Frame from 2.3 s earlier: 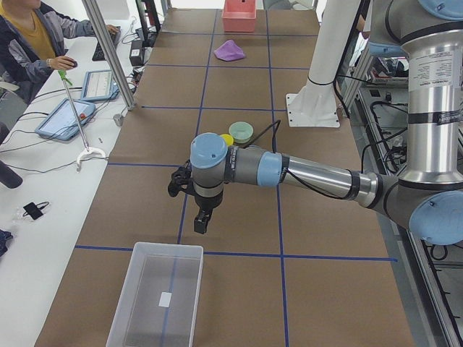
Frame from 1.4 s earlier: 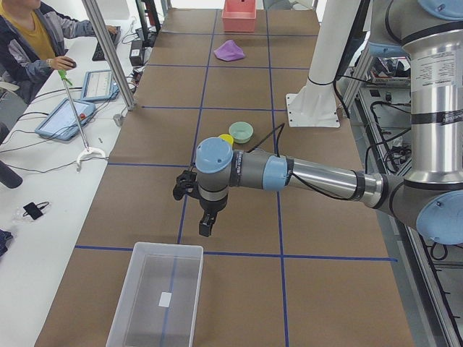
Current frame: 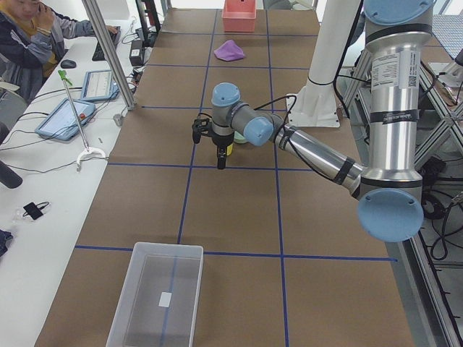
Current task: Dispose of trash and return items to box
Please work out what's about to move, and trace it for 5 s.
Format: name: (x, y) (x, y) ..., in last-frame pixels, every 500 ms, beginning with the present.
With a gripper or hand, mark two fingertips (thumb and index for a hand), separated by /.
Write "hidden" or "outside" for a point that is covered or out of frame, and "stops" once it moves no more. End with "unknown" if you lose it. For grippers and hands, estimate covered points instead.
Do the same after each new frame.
yellow cup: (225, 145) (225, 145) (225, 145) (225, 145) (222, 141) (217, 135) (211, 133) (197, 162) (184, 192) (175, 219) (168, 247)
purple cloth: (229, 51) (229, 51) (229, 51) (229, 51) (229, 51) (229, 51) (229, 51) (229, 51) (229, 51) (228, 45) (227, 37)
hand on the left: (41, 10)/(43, 4) (48, 26)/(52, 25) (56, 42)/(61, 45) (58, 55)/(63, 58) (59, 60)/(65, 63) stops
hand on the right: (113, 33)/(118, 30) (112, 31)/(118, 30) (112, 30)/(118, 30) (113, 29)/(119, 29) (114, 28)/(119, 28) (114, 28)/(119, 28) (113, 28)/(118, 28) (101, 25)/(106, 24) (89, 23)/(93, 21) (72, 18)/(73, 15) (54, 14)/(52, 9)
robot's left gripper: (220, 170)/(221, 152) (225, 154)/(225, 138) (223, 153)/(223, 138) (226, 155)/(226, 141) (227, 154)/(227, 146) (228, 147)/(228, 146) (212, 137)/(212, 136) (191, 172)/(192, 171) (177, 203)/(177, 202) (166, 227)/(166, 226) (158, 270)/(158, 269)
robot's right gripper: (242, 3)/outside (242, 3)/outside (243, 3)/outside (243, 3)/outside (243, 4)/outside (242, 5)/(240, 0) (238, 11)/(236, 7) (229, 32)/(228, 27) (227, 45)/(227, 40) (229, 48)/(229, 45) (228, 40)/(228, 40)

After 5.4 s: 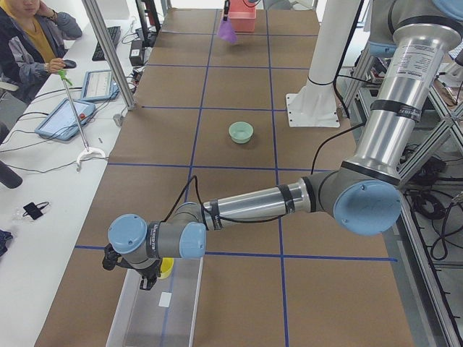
purple cloth: (226, 31) (233, 14) (239, 2) (243, 1) (246, 2) (248, 4) (247, 8) (247, 12) stops
hand on the right: (41, 10)/(37, 5) (38, 11)/(33, 7) (36, 13)/(31, 8) (37, 15)/(32, 10) (36, 19)/(30, 17) (36, 23)/(28, 23) stops
robot's left gripper: (158, 275)/(158, 274) (160, 268)/(160, 267) (159, 275)/(159, 274) (161, 278)/(161, 277) (160, 280)/(161, 274) (151, 282)/(155, 256) (145, 227)/(147, 203) (190, 167)/(186, 148) (226, 145)/(220, 131) (246, 142)/(240, 130) (245, 145)/(240, 134)
robot's right gripper: (225, 21)/(225, 21) outside outside outside outside outside outside (244, 2)/outside (230, 0)/outside (223, 3)/outside (223, 5)/(221, 1)

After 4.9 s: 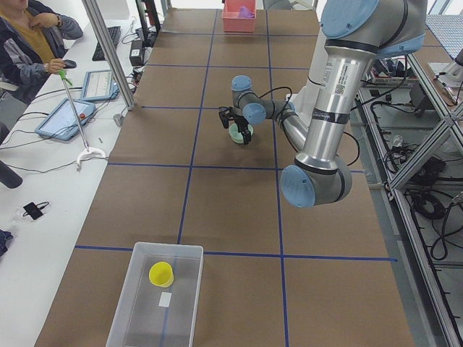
pale green bowl: (241, 132) (241, 132) (230, 139) (217, 147) (205, 154) hidden hidden hidden hidden (168, 327) (168, 327)
hand on the left: (60, 60)/(66, 64) (60, 60)/(66, 64) (60, 60)/(66, 64) (60, 60)/(66, 64) (60, 60)/(66, 64) (60, 60)/(66, 64) (60, 60)/(66, 64) (49, 52)/(55, 54) (29, 36)/(35, 34) (8, 20)/(14, 14) (40, 43)/(45, 42)
hand on the right: (37, 23)/(30, 25) (38, 22)/(31, 23) (36, 22)/(28, 24) (34, 22)/(25, 25) (31, 22)/(22, 25) (31, 21)/(22, 25) (30, 21)/(21, 25) (29, 18)/(21, 21) (29, 13)/(21, 13) (28, 8)/(21, 5) (78, 19)/(79, 18)
robot's left gripper: (245, 145)/(240, 133) (245, 145)/(242, 138) (245, 138)/(245, 138) (231, 126)/(231, 126) (202, 174)/(202, 174) (166, 260)/(167, 259) (161, 307)/(161, 306) (163, 317)/(163, 316) (166, 323)/(166, 322) (170, 330)/(162, 319) (166, 298)/(153, 271)

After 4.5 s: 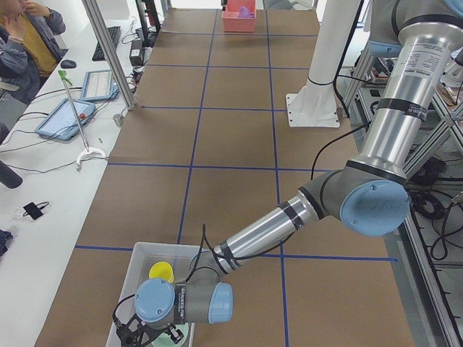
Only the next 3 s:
hand on the left: (8, 20)/(14, 14) (40, 43)/(46, 43) (62, 60)/(68, 63) stops
hand on the right: (28, 8)/(21, 5) (79, 20)/(80, 18) (113, 27)/(120, 27) stops
robot's left gripper: (170, 330)/(162, 319) (166, 297)/(153, 270) (198, 237)/(195, 211) (226, 216)/(228, 193) (234, 215)/(240, 194) (233, 214)/(240, 193) (227, 211)/(234, 190)

